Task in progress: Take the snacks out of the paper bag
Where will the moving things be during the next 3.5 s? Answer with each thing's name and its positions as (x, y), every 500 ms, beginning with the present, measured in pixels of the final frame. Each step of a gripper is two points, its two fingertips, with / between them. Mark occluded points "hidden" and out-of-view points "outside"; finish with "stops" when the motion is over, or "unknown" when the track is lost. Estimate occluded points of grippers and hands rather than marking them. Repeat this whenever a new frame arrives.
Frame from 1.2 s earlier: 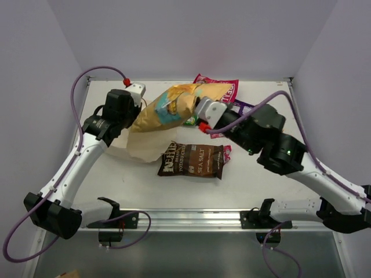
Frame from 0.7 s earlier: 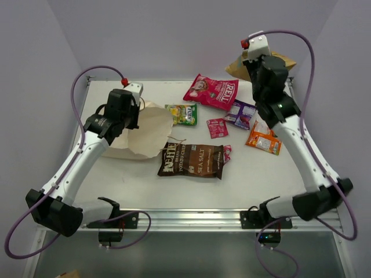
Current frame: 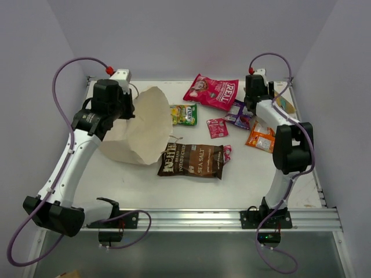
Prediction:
cream paper bag: (138, 127) (137, 109) (137, 98) (128, 96) (121, 95) (113, 97) stops
robot's left gripper: (134, 108)/(134, 108) (123, 82)/(123, 82) (123, 82)/(123, 82) (104, 81)/(108, 79) (90, 86)/(106, 78) (84, 86)/(103, 78) (71, 93)/(93, 84) (67, 107)/(96, 102)
robot's right gripper: (260, 98)/(274, 96) (252, 91)/(275, 92) (236, 117)/(255, 115) (235, 118)/(253, 115) (234, 119)/(252, 116) (235, 119)/(253, 116) (247, 114)/(268, 112) (292, 130)/(321, 128)

